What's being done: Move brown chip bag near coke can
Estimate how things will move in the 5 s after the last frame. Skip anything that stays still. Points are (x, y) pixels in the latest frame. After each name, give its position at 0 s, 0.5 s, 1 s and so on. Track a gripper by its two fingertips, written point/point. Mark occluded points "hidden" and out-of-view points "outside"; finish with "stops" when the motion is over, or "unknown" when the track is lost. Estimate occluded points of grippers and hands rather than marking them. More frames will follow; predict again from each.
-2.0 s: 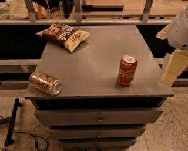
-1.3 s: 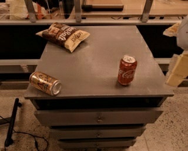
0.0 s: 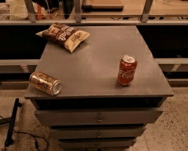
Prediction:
robot gripper: outside outside outside (176, 89)/(187, 26) (162, 72)/(187, 12) (156, 60)/(184, 2) (146, 53)/(172, 0) (135, 51)/(159, 0) (130, 50)/(151, 0) (128, 46)/(152, 0) (125, 43)/(144, 0)

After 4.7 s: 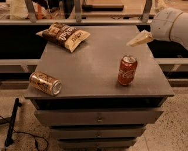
robot gripper: (127, 45)/(153, 0) (124, 42)/(139, 0) (121, 40)/(125, 0) (116, 37)/(113, 0) (107, 33)/(104, 0) (100, 30)/(96, 0) (97, 30)/(93, 0) (94, 31)/(89, 0) (93, 33)/(84, 0) (91, 34)/(79, 0) (90, 34)/(75, 0)

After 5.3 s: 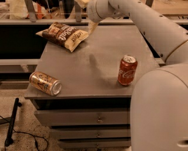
brown chip bag: (63, 36) (63, 36) (63, 36) (63, 36) (63, 36) (63, 36) (62, 36) (58, 33) (55, 32) (56, 33) (58, 35)
robot gripper: (89, 35)/(73, 0) (86, 38)/(70, 1) (85, 40)/(69, 3) (83, 42)/(67, 5) (81, 42)/(65, 8) (79, 43)/(63, 11) (77, 43)/(61, 15) (70, 38)/(63, 25) (68, 34)/(66, 31) (69, 34)/(68, 31) (72, 33)/(71, 31)

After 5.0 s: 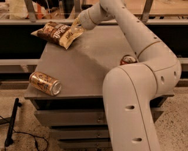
robot gripper: (72, 33)/(71, 31) (74, 32)/(73, 30) (74, 32)/(73, 30) (77, 35)/(72, 26) (87, 43)/(69, 15) (89, 43)/(72, 12) (89, 43)/(73, 11) (89, 43)/(73, 11) (89, 41)/(74, 8) (89, 38)/(76, 4) (89, 35)/(78, 1)

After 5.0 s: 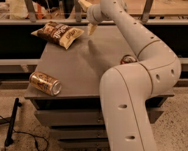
brown chip bag: (58, 35) (58, 35) (58, 35) (58, 35) (58, 35) (58, 35) (58, 35) (56, 34) stops
robot gripper: (89, 35)/(78, 1) (83, 37)/(73, 5) (80, 39)/(69, 6) (80, 41)/(67, 5) (80, 41)/(67, 6) (79, 40)/(68, 3) (80, 40)/(69, 4) (77, 34)/(70, 12) (75, 29)/(71, 19) (74, 26)/(73, 23) (76, 26)/(75, 23)

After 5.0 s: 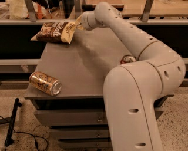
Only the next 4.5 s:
brown chip bag: (56, 32) (65, 32) (74, 31) (82, 31) (89, 31) (95, 33) (100, 36) (98, 37) (96, 37) (95, 36)
robot gripper: (76, 26)/(75, 23) (85, 25)/(84, 22) (94, 23)/(93, 21) (103, 23)/(102, 20) (111, 22)/(110, 20) (117, 24)/(116, 21) (123, 25)/(121, 23) (120, 29)/(119, 26) (118, 31)/(117, 29) (116, 33)/(115, 31)

